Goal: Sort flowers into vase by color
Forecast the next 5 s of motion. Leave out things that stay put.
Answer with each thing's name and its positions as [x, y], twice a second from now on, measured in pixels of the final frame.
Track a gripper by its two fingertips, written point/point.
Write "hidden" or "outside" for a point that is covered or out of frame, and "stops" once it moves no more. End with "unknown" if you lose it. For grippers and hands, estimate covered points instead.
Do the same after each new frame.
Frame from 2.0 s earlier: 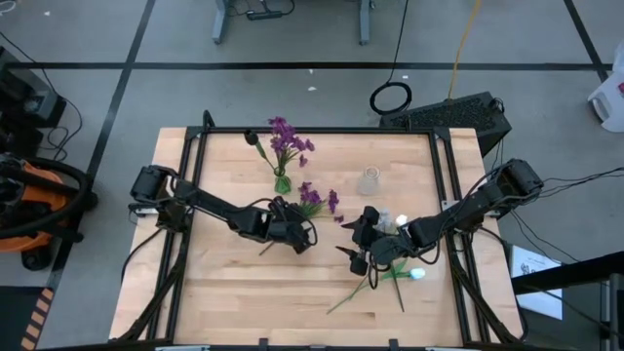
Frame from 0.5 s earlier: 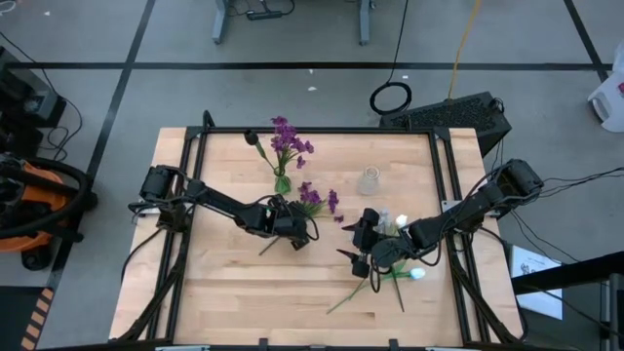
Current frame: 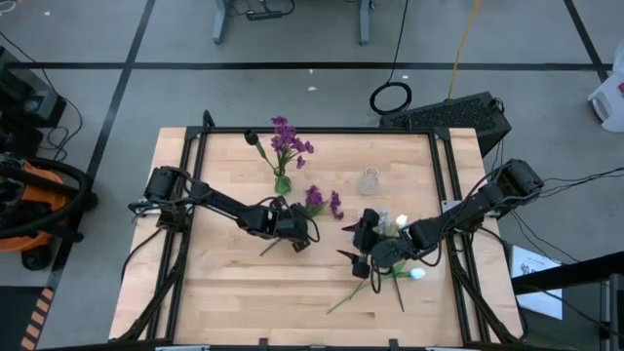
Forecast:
purple flower stem: [311, 211] [318, 205] [325, 199] [332, 193] [332, 188] [333, 192] [336, 200] stops
robot's left gripper: [300, 217]/[304, 222] [305, 219]/[305, 220] [308, 215]/[309, 216] [322, 207]/[323, 209] [325, 202]/[326, 203] [327, 203]/[328, 205] [330, 212]/[330, 213] [331, 219]/[331, 221] [333, 215]/[333, 217] [332, 218]/[332, 224] [324, 212]/[327, 228]
robot's right gripper: [337, 250]/[342, 230] [340, 258]/[343, 238] [341, 265]/[344, 244] [322, 269]/[323, 247] [307, 241]/[311, 222] [307, 239]/[307, 221] [307, 239]/[306, 234] [307, 244]/[306, 237] [304, 247]/[302, 239] [302, 243]/[302, 243] [302, 242]/[302, 242]

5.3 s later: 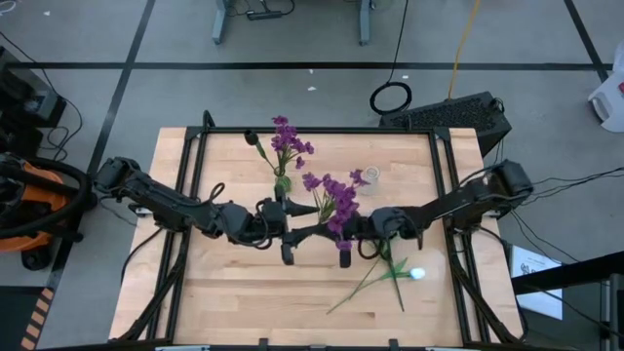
purple flower stem: [334, 203] [349, 199] [347, 199] [343, 198] [340, 197] [337, 198] [336, 202] [325, 195] [291, 168] [275, 160] [276, 173]
robot's left gripper: [320, 209]/[323, 225] [323, 202]/[329, 218] [331, 187]/[345, 206] [332, 184]/[346, 204] [336, 177]/[350, 197] [337, 186]/[344, 196] [340, 192]/[341, 194] [338, 191]/[339, 192] [307, 154]/[308, 156] [285, 152]/[287, 154] [287, 170]/[288, 172]
robot's right gripper: [311, 229]/[311, 229] [326, 210]/[326, 210] [327, 206]/[327, 206] [329, 207]/[329, 207] [329, 208]/[329, 208] [329, 208]/[329, 208] [329, 208]/[329, 208] [327, 215]/[330, 208] [330, 239]/[332, 227] [333, 251]/[335, 238] [331, 259]/[333, 247]

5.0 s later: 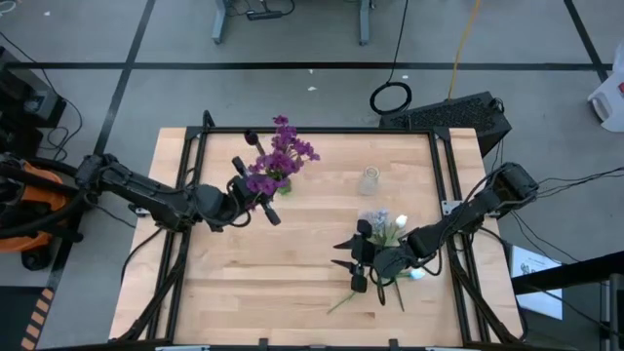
purple flower stem: [276, 173] [252, 177] [252, 170] [254, 171] [257, 170] [259, 167] [261, 166] [263, 166] [266, 166] [268, 162] [269, 158]
robot's left gripper: [287, 170]/[288, 172] [273, 166]/[274, 168] [271, 157]/[272, 158] [274, 160]/[275, 162] [275, 160]/[276, 162] [276, 157]/[277, 158] [276, 157]/[277, 158] [276, 158]/[277, 160] [272, 156]/[277, 162] [268, 162]/[276, 171] [262, 163]/[272, 171]
robot's right gripper: [331, 259]/[333, 247] [325, 256]/[327, 244] [321, 242]/[323, 230] [318, 232]/[321, 220] [318, 229]/[321, 217] [318, 237]/[320, 225] stops

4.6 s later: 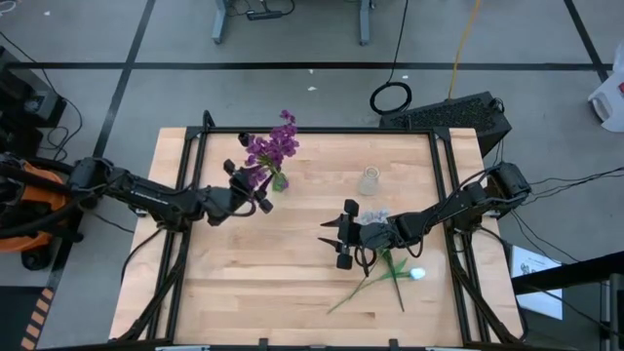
robot's left gripper: [267, 164]/[275, 173] [263, 162]/[272, 170] [267, 160]/[270, 163] [269, 158]/[269, 159] [269, 162]/[270, 163] [269, 165]/[269, 166] [265, 165]/[268, 167] [261, 174]/[271, 184] [267, 199]/[275, 210] [273, 219]/[278, 231] [283, 235]/[287, 248]
robot's right gripper: [318, 237]/[320, 225] [319, 237]/[320, 225] [319, 237]/[320, 225] [319, 237]/[320, 225] [319, 237]/[320, 225] [319, 237]/[320, 225] [319, 237]/[320, 225] [320, 237]/[322, 226] [321, 237]/[323, 226] [336, 255]/[338, 245] [354, 277]/[357, 267]

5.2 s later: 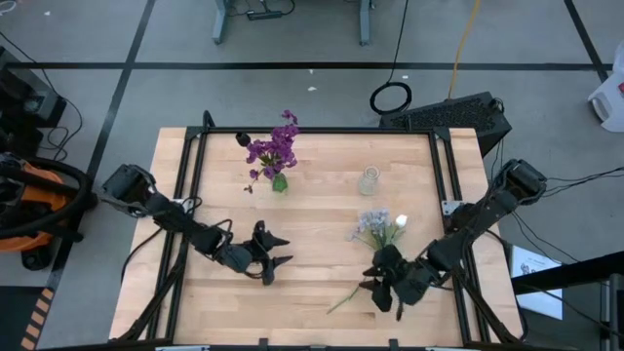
white tulip: [383, 250] [383, 250] [383, 250] [383, 250] [383, 251] [377, 248] [368, 244] [356, 242] [343, 239] [327, 236] [316, 238]
robot's left gripper: [290, 243]/[293, 257] [293, 257]/[295, 272] [293, 258]/[295, 273] [293, 258]/[295, 273] [293, 258]/[295, 273] [293, 258]/[295, 273] [293, 258]/[295, 273] [295, 258]/[297, 273] [301, 256]/[302, 272] [304, 264]/[304, 281] [314, 268]/[314, 286]
robot's right gripper: [359, 284]/[362, 275] [370, 284]/[375, 275] [372, 265]/[378, 259] [370, 268]/[377, 263] [368, 268]/[375, 264] [366, 261]/[372, 258] [367, 258]/[368, 258] [362, 257]/[362, 257] [347, 253]/[347, 253] [341, 244]/[341, 244] [329, 243]/[329, 243]

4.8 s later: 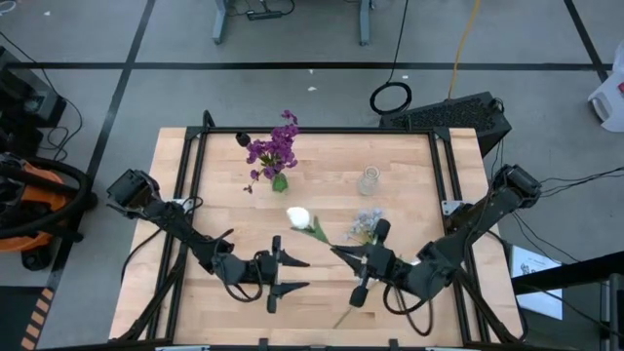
white tulip: [317, 235] [315, 243] [312, 251] [310, 257] [309, 257] [311, 259] [317, 263] [320, 265] [322, 265] [325, 265] [335, 257]
robot's left gripper: [309, 266]/[309, 284] [317, 270]/[317, 288] [317, 275]/[315, 294] [322, 274]/[321, 292] [322, 284]/[321, 290] [321, 288]/[321, 289] [320, 290]/[320, 291] [320, 290]/[320, 291] [320, 290]/[320, 291] [320, 290]/[319, 291] [319, 287]/[317, 302]
robot's right gripper: [333, 246]/[333, 246] [316, 258]/[316, 258] [311, 269]/[311, 269] [310, 269]/[310, 269] [309, 269]/[309, 269] [311, 276]/[312, 272] [318, 286]/[320, 270] [312, 281]/[315, 263] [314, 279]/[315, 268] [315, 273]/[315, 273] [330, 263]/[330, 263]

